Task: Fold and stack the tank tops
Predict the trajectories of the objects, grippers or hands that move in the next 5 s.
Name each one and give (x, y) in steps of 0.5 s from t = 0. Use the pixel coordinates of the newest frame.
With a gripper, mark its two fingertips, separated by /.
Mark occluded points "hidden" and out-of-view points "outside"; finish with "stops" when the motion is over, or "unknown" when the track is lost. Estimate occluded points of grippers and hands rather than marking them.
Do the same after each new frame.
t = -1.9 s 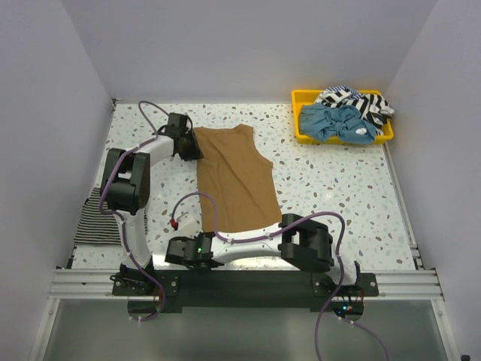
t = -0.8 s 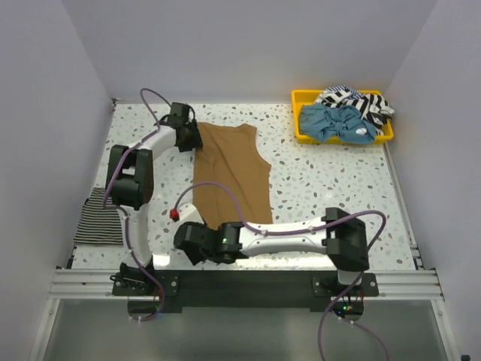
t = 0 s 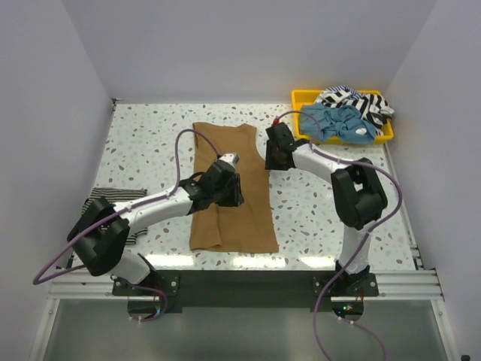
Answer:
brown tank top: (232, 188) (232, 188) (234, 193) (234, 193) (234, 193) (235, 196) (235, 198) (235, 199) (236, 199) (245, 200) (238, 196)
robot's left gripper: (236, 199)/(243, 199) (241, 221)/(243, 221) (238, 232)/(242, 232) (256, 242)/(268, 247) (276, 248)/(288, 253) (280, 253)/(280, 253) (271, 263)/(271, 263) (267, 264)/(267, 264) (269, 264)/(269, 264) (269, 257)/(269, 257) (247, 246)/(247, 246)
robot's right gripper: (268, 167)/(275, 168) (268, 165)/(269, 165) (275, 169)/(276, 169) (271, 163)/(284, 164) (303, 142)/(316, 146) (299, 157)/(310, 160) (276, 174)/(286, 175) (275, 184)/(282, 185) (280, 183)/(280, 183) (288, 180)/(288, 180) (265, 166)/(265, 166)

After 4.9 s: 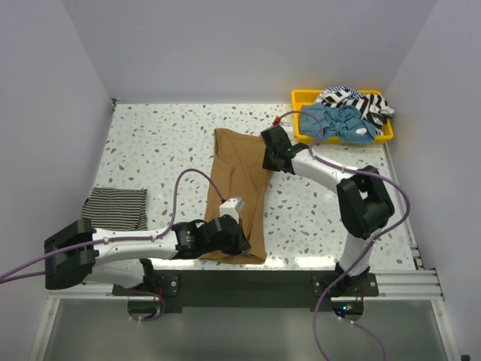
brown tank top: (238, 196) (237, 196) (236, 196) (236, 196) (235, 196) (235, 196) (235, 195) (236, 191) (238, 187) (240, 182) (240, 182)
robot's left gripper: (250, 245)/(250, 245) (231, 250)/(231, 250) (225, 255)/(225, 255) (228, 254)/(234, 255) (212, 189)/(216, 188) (206, 157)/(209, 156) (213, 150)/(215, 149) (214, 145)/(216, 145) (212, 150)/(214, 149) (210, 186)/(217, 183) (194, 218)/(207, 213)
robot's right gripper: (268, 165)/(268, 165) (247, 167)/(247, 167) (241, 173)/(241, 173) (239, 172)/(247, 172) (257, 148)/(268, 149) (267, 143)/(278, 144) (265, 133)/(266, 133) (256, 135)/(260, 135) (251, 139)/(257, 140) (248, 127)/(262, 130) (247, 106)/(266, 110)

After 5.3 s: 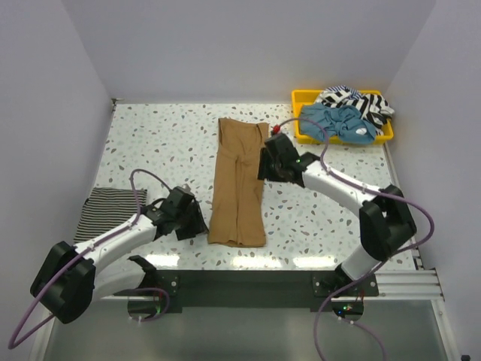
brown tank top: (240, 182) (240, 182) (240, 182) (239, 183) (236, 198) (236, 191) (238, 182) (238, 173) (238, 171) (239, 173) (239, 195)
robot's left gripper: (195, 235)/(208, 230) (203, 236)/(215, 232) (207, 236)/(211, 235) (209, 238)/(209, 238) (203, 253)/(203, 253) (210, 233)/(210, 233) (219, 187)/(219, 187) (220, 160)/(220, 160) (208, 154)/(218, 148) (220, 193)/(221, 192) (218, 226)/(220, 225)
robot's right gripper: (259, 175)/(271, 176) (265, 231)/(277, 232) (254, 244)/(265, 245) (257, 245)/(261, 245) (264, 263)/(264, 263) (253, 241)/(253, 241) (254, 197)/(255, 197) (255, 168)/(256, 168) (252, 165)/(264, 165) (251, 193)/(256, 193) (252, 227)/(258, 226)

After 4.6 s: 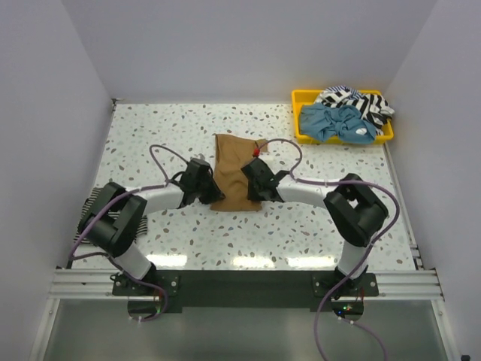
brown tank top: (239, 174) (240, 203) (240, 213) (240, 213) (240, 213) (239, 212) (237, 210) (238, 208) stops
robot's left gripper: (223, 197)/(224, 197) (211, 233)/(216, 231) (222, 182)/(228, 181) (220, 191)/(229, 192) (220, 196)/(226, 196) (220, 195)/(220, 195) (216, 187)/(216, 187) (215, 191)/(217, 191) (216, 191)/(216, 191) (207, 182)/(223, 181) (200, 240)/(214, 236)
robot's right gripper: (251, 196)/(257, 196) (250, 238)/(261, 236) (259, 201)/(267, 201) (260, 204)/(266, 203) (265, 201)/(266, 201) (269, 197)/(269, 197) (259, 195)/(266, 195) (255, 201)/(257, 201) (262, 197)/(262, 197) (260, 192)/(273, 192) (257, 243)/(270, 242)

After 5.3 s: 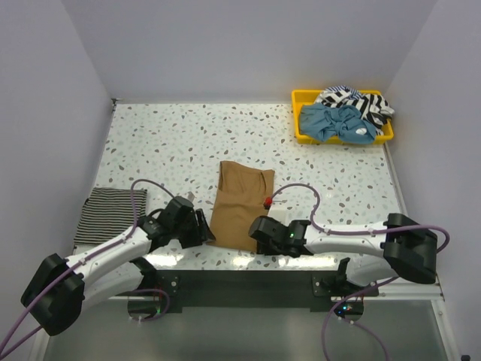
brown tank top: (241, 206) (242, 207) (242, 208) (241, 209) (240, 211) (246, 196) (250, 183) (250, 187) (248, 197) (247, 202) (246, 205)
robot's left gripper: (202, 243)/(214, 238) (205, 243)/(214, 239) (211, 243)/(213, 242) (208, 250)/(208, 250) (212, 223)/(212, 223) (228, 167)/(228, 167) (219, 151)/(232, 144) (233, 176)/(233, 176) (227, 184)/(227, 183) (210, 162)/(226, 155) (194, 196)/(210, 187)
robot's right gripper: (257, 248)/(267, 248) (256, 250)/(266, 251) (257, 249)/(264, 249) (262, 259)/(262, 259) (255, 241)/(255, 241) (274, 186)/(274, 186) (276, 157)/(287, 159) (269, 200)/(272, 200) (248, 220)/(251, 221) (235, 213)/(241, 214) (224, 200)/(230, 199)

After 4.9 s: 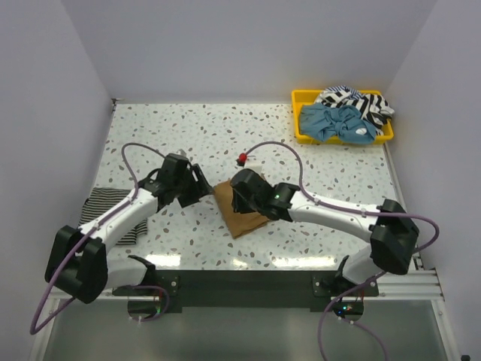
brown tank top: (246, 205) (246, 205) (246, 205) (239, 208) (209, 207) (173, 207) (153, 212) (143, 213) (135, 213) (133, 214) (129, 215)
robot's left gripper: (199, 199)/(214, 191) (177, 163)/(193, 154) (171, 162)/(187, 153) (171, 159)/(187, 151) (171, 165)/(186, 158) (174, 170)/(189, 162) (175, 164)/(189, 157) (179, 166)/(192, 159) (185, 169)/(198, 163) (190, 170)/(203, 164) (191, 168)/(204, 163)
robot's right gripper: (233, 204)/(239, 203) (223, 212)/(233, 207) (221, 214)/(232, 209) (222, 215)/(222, 215) (181, 206)/(181, 206) (149, 201)/(149, 201) (132, 206)/(132, 206) (121, 203)/(121, 203) (113, 201)/(113, 201) (112, 207)/(112, 207) (105, 209)/(105, 209)

